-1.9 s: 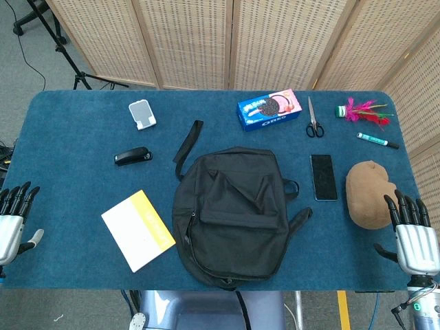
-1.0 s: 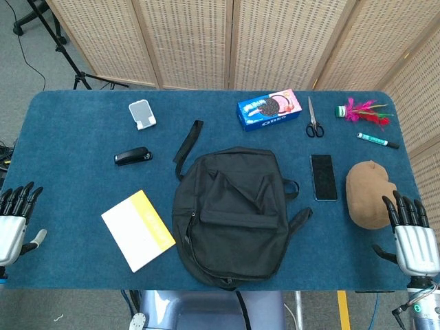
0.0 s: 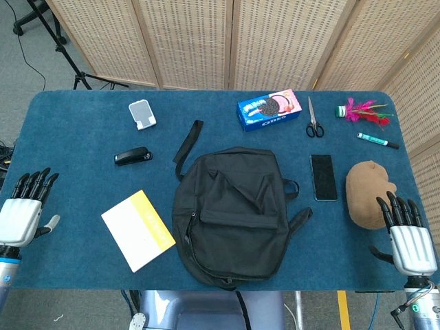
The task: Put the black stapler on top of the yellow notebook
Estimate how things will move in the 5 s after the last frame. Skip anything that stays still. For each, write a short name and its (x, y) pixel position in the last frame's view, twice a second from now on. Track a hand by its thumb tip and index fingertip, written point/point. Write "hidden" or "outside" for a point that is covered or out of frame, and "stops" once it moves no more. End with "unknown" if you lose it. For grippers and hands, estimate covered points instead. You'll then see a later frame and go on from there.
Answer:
left robot hand: (58, 217)/(58, 175) (79, 193)/(81, 154) (93, 173)/(99, 146) (102, 166)/(106, 142) (113, 165)/(117, 143) (118, 164)/(122, 143) (123, 164)/(126, 142) (126, 164)/(130, 142) (133, 162)/(137, 144) (133, 162)/(136, 148) (135, 162)/(138, 149)
right robot hand: (371, 248)/(378, 198) (366, 248)/(372, 199) (363, 248)/(367, 199) (362, 248)/(365, 199) (361, 247)/(364, 199) (358, 248)/(360, 200) stops

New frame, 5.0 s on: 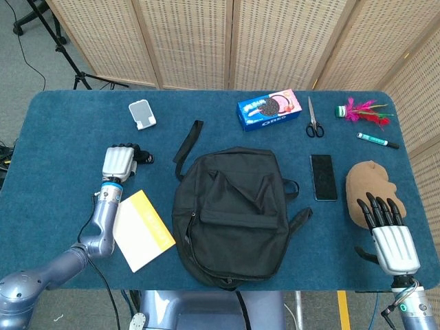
black stapler: (135, 157) (137, 157) (137, 160) (138, 178) (138, 204) (136, 220) (133, 228) stops
left robot hand: (135, 162)/(138, 149) (136, 162)/(140, 149) (136, 166)/(141, 153) (134, 186)/(142, 172) (132, 213)/(144, 199) (129, 228)/(142, 215) (126, 236)/(139, 224) (122, 240)/(137, 228) (122, 240)/(136, 227) (121, 240)/(139, 211) (120, 238)/(142, 208)

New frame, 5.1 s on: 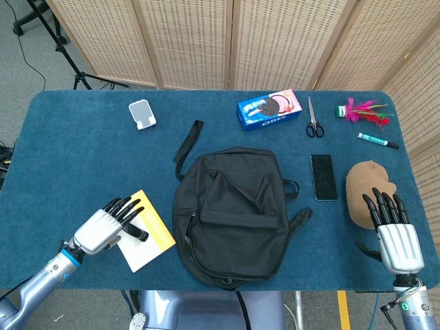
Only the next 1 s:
left robot hand: (120, 237)/(143, 208) (102, 228)/(120, 192) (82, 229)/(90, 189)

